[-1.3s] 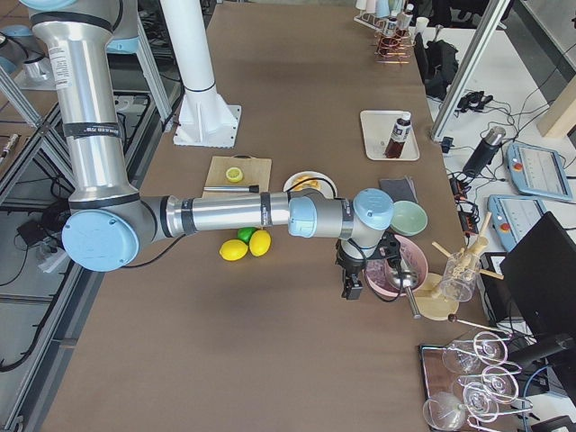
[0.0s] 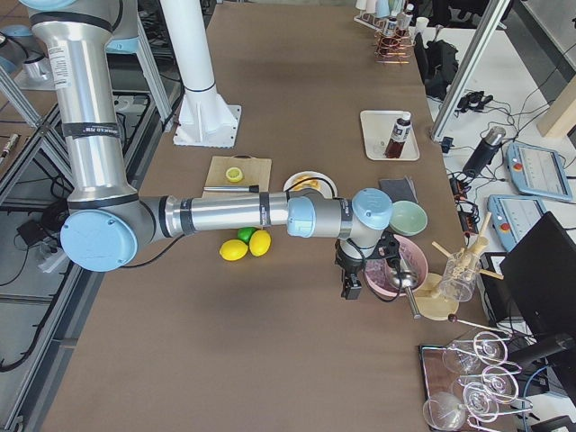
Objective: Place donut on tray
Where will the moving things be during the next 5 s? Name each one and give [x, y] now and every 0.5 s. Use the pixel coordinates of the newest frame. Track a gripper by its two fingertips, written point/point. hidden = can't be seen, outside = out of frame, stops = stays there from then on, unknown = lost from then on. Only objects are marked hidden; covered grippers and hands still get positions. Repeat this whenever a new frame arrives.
white plate with donut: [310, 193] [310, 193] [310, 193] [310, 193] [310, 193] [310, 193] [310, 193] [310, 193] [312, 186] [321, 154] [325, 127]
robot's right gripper: [338, 265]/[344, 294] [340, 248]/[347, 278] [337, 209]/[344, 234] [326, 194]/[331, 217] [316, 196]/[321, 217] [312, 199]/[317, 220] [311, 207]/[314, 220] [311, 211]/[313, 219] [311, 208]/[312, 210] [322, 185]/[322, 186] [332, 144]/[332, 145]

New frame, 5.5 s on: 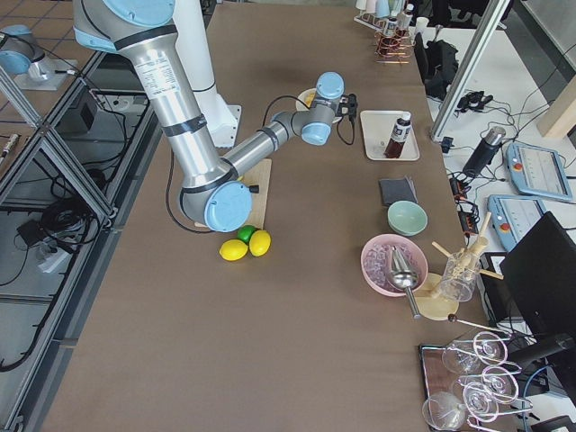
white plate with donut: [320, 105] [318, 102] [317, 99] [316, 96] [317, 94] [318, 92] [320, 90] stops
robot's left gripper: outside [337, 9]/[337, 9] [337, 36]/[338, 36] [335, 47]/[338, 45] [333, 55]/[336, 53] [331, 60]/[334, 58] [329, 61]/[333, 59] [327, 66]/[331, 64] [327, 69]/[329, 68] [323, 73]/[325, 73] [324, 74]/[324, 74]
robot's right gripper: [322, 124]/[322, 125] [319, 118]/[319, 119] [317, 116]/[317, 117] [318, 110]/[318, 111] [318, 109]/[318, 110] [319, 108]/[319, 109] [322, 104]/[322, 105] stops

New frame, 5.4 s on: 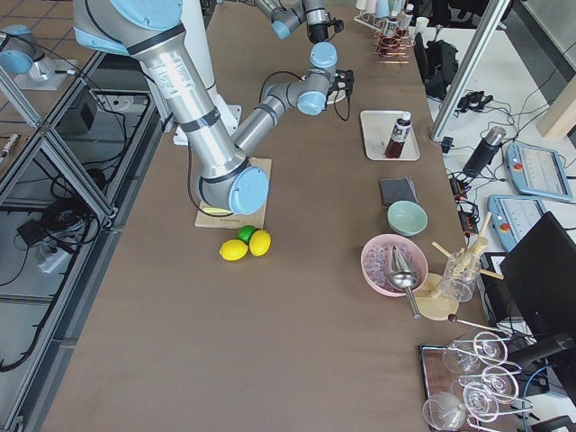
white plate with donut: [323, 87] [324, 85] [325, 84] [325, 84] [323, 82] [323, 78] [328, 73] [334, 67] [345, 73] [363, 90] [375, 101]
robot's left gripper: [323, 74]/[324, 74] [323, 75]/[324, 75] [323, 76]/[323, 76] [321, 79]/[321, 79] [319, 77]/[319, 77] [318, 62]/[318, 62] [319, 48]/[319, 48] [323, 50]/[323, 50] [335, 60]/[336, 60] [350, 79]/[351, 80] [368, 96]/[368, 96]
robot's right gripper: [323, 103]/[323, 105] [323, 103]/[323, 104] [326, 95]/[325, 107] [329, 86]/[326, 107] [336, 93]/[332, 115] [342, 116]/[338, 138] [345, 168]/[345, 191] [337, 223]/[341, 247] [330, 263]/[337, 291] [328, 278]/[334, 308] [328, 281]/[333, 311]

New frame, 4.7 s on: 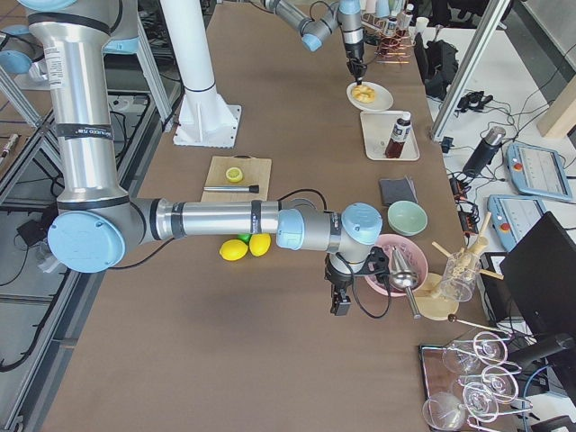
white plate with donut: [370, 96] [378, 105] [386, 113] [390, 121] [388, 126] stops
robot's left gripper: [358, 85]/[358, 86] [372, 100]/[372, 101] [375, 108]/[375, 108] [373, 111]/[374, 111] [370, 111]/[376, 113] [367, 102]/[379, 106] [355, 79]/[364, 83] [339, 43]/[345, 49] [333, 10]/[335, 18] outside outside
robot's right gripper: [328, 280]/[334, 310] [328, 281]/[333, 311] [327, 282]/[332, 313] [327, 282]/[332, 313] [327, 282]/[332, 313] [328, 282]/[333, 313] [327, 284]/[332, 315] [326, 287]/[330, 318] [326, 286]/[331, 318] [324, 289]/[328, 320] [324, 288]/[327, 321]

